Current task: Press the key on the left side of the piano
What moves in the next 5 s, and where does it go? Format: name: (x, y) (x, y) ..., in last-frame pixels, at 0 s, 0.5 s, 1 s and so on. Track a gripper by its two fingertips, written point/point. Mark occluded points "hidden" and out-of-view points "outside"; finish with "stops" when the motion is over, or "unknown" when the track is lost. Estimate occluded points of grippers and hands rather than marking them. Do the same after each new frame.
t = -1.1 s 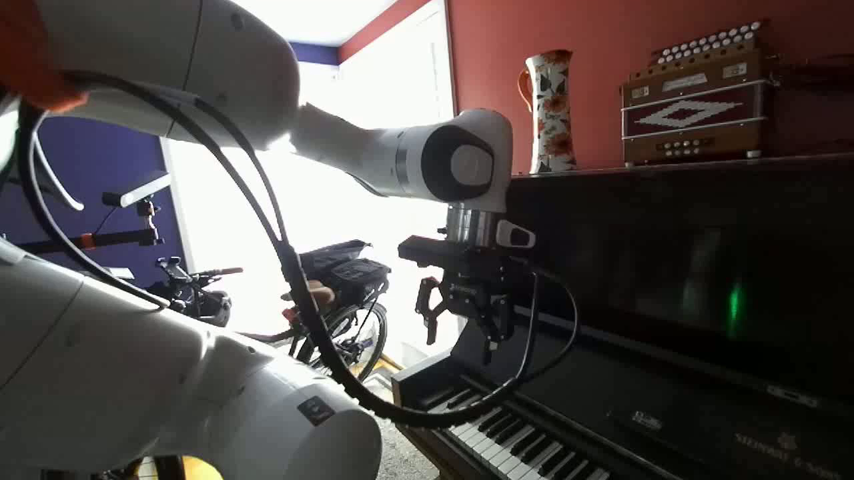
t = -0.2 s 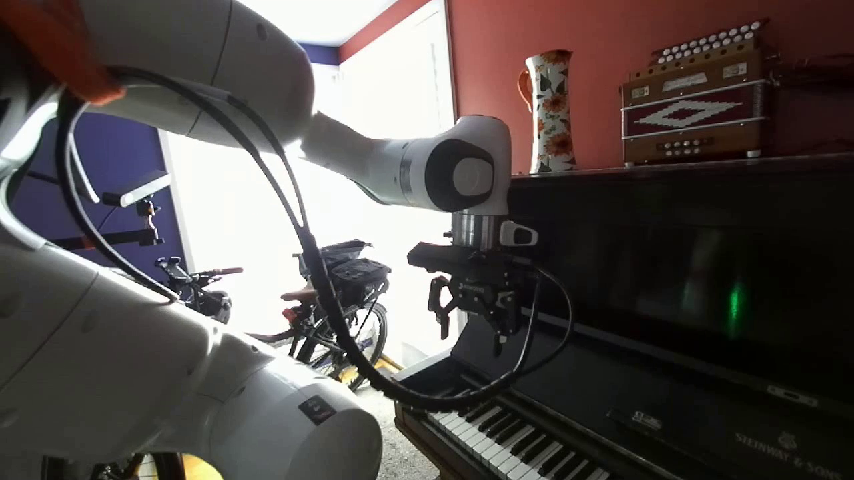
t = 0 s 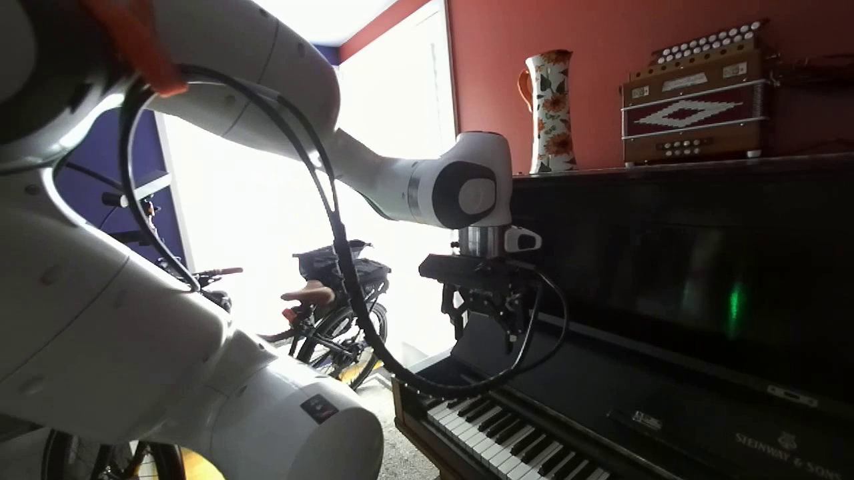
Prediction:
gripper: (510, 354)/(463, 341) (514, 388)/(469, 375) (515, 420)/(471, 405) (515, 420)/(472, 406) (522, 440)/(482, 422) (516, 459)/(499, 451) (511, 462)/(511, 462) (515, 468)/(514, 468) (518, 473)/(517, 473) stops

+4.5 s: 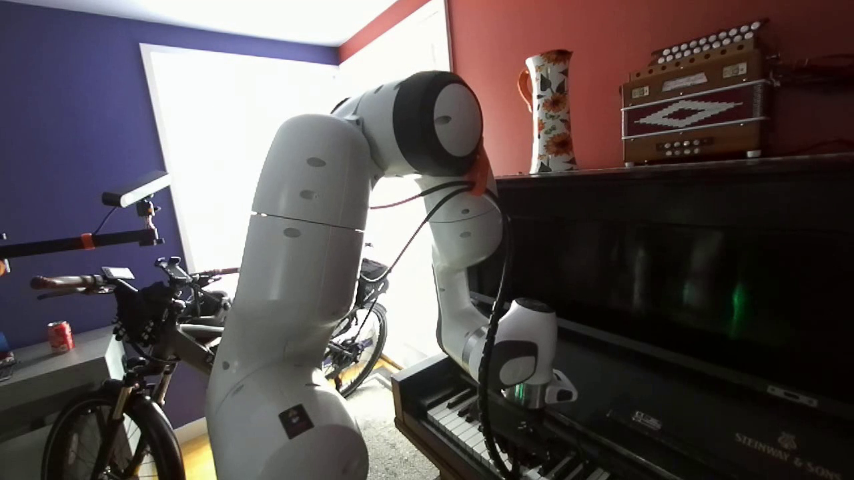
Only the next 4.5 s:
gripper: (518, 478)/(518, 477) (518, 477)/(518, 477) (518, 477)/(518, 477) (523, 466)/(522, 465) (533, 456)/(520, 450) (544, 440)/(507, 427) (542, 410)/(500, 403) (529, 387)/(487, 382) (521, 363)/(480, 360) unknown

